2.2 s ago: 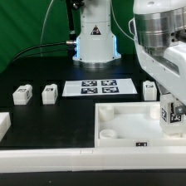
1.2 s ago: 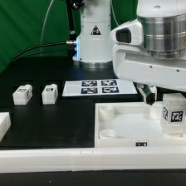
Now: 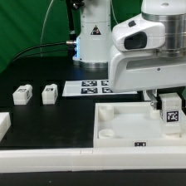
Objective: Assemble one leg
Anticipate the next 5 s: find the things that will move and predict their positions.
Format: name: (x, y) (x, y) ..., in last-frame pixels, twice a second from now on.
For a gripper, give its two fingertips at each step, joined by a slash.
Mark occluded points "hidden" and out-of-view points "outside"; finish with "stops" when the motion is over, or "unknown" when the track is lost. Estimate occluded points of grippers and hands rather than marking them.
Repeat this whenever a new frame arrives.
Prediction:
white tagged table leg: (171, 115) (171, 115) (172, 115) (173, 115) (173, 115) (173, 115) (173, 115) (172, 115) (172, 115) (170, 115) (167, 115)
gripper: (158, 109)/(183, 106) (162, 108)/(179, 107) (166, 106)/(183, 109) (170, 105)/(182, 112) (176, 105)/(180, 114) (174, 100)/outside (158, 104)/outside (146, 110)/(184, 111) (146, 113)/(184, 110) (154, 112)/(178, 111) (157, 112)/(175, 111)

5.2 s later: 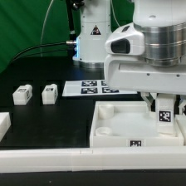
white tagged table leg: (166, 115) (169, 115) (171, 115) (171, 115) (171, 115) (171, 115) (171, 115) (169, 114) (166, 114) (165, 113) (166, 112)
white square tabletop: (137, 124) (139, 124) (140, 123) (140, 123) (140, 124) (140, 124) (140, 124) (140, 124) (137, 123) (134, 120) (135, 117)
gripper: (158, 111)/(175, 113) (166, 109)/(178, 115) (170, 108)/(177, 117) (166, 103)/(183, 122) (153, 102)/outside (148, 107)/outside (150, 109)/outside (159, 108)/(176, 107) (158, 107)/(175, 107) (163, 104)/(177, 110) (169, 103)/(178, 112)

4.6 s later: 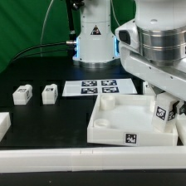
white tagged table leg: (165, 113) (167, 112) (171, 111) (167, 112) (160, 114) (158, 114) stops
white square tabletop: (133, 120) (135, 116) (138, 110) (135, 113) (131, 119) (129, 121) stops
gripper: (164, 104)/(177, 110) (170, 103)/(179, 112) (180, 102)/(180, 113) (181, 99)/(181, 117) (180, 96)/(183, 120) (166, 97)/outside (151, 99)/(179, 113) (159, 103)/outside (146, 107)/(177, 120) (147, 96)/(181, 106) (143, 104)/(177, 114)

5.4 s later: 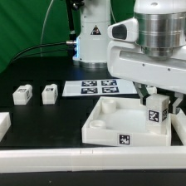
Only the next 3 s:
white tagged table leg: (158, 115) (161, 114) (165, 114) (169, 114) (165, 115) stops
white square tabletop: (129, 121) (132, 121) (135, 121) (138, 121) (133, 119) (132, 120) (133, 124)
gripper: (150, 106)/(171, 112) (153, 107)/(168, 111) (160, 106)/(171, 111) (167, 105)/(172, 112) (167, 106)/(165, 113) (167, 103)/(164, 117) (159, 101)/(174, 118)

